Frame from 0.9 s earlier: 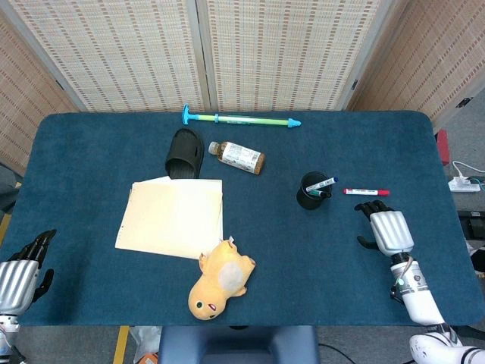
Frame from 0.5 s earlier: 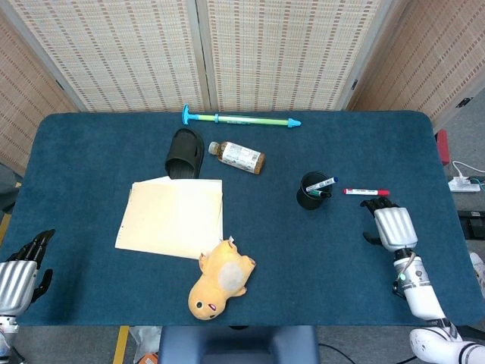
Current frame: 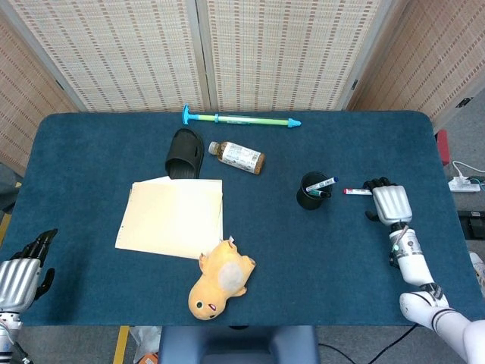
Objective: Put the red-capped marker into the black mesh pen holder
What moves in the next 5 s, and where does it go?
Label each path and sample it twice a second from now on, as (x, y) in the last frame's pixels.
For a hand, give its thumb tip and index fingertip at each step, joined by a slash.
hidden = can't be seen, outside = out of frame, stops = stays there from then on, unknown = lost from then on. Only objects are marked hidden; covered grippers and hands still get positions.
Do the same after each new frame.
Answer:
red-capped marker: (366, 192) (366, 192) (366, 192) (367, 196) (366, 202) (364, 201) (363, 197) (357, 194) (341, 185) (325, 180) (319, 180)
left robot hand: (53, 269)/(57, 230) (50, 268)/(53, 229) (49, 268)/(52, 228) (49, 268)/(52, 228) (50, 268)/(52, 228) (50, 269)/(53, 229) (50, 270)/(53, 230) (49, 269)/(52, 229) (45, 267)/(49, 228) stops
right robot hand: (366, 212)/(363, 187) (357, 206)/(355, 184) (354, 200)/(350, 187) (352, 198)/(350, 190) (351, 199)/(349, 190) (350, 199)/(347, 190) (350, 196)/(349, 187) (345, 193)/(344, 182) (335, 189)/(331, 172) (321, 186)/(316, 167) (316, 185)/(309, 168)

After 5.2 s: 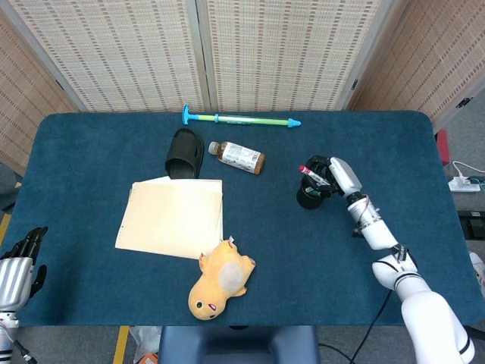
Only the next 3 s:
red-capped marker: (319, 180) (313, 174) (306, 175) (305, 178) (308, 185) stops
left robot hand: (45, 265)/(48, 227) (43, 265)/(46, 226) (41, 264)/(44, 226) (41, 264)/(44, 225) (45, 265)/(48, 227) (49, 268)/(54, 230) (52, 271)/(57, 232)
right robot hand: (315, 185)/(308, 168) (310, 180)/(301, 162) (304, 181)/(295, 162) (302, 184)/(293, 165) (304, 193)/(295, 167) (314, 211)/(308, 170) (325, 226)/(321, 180)

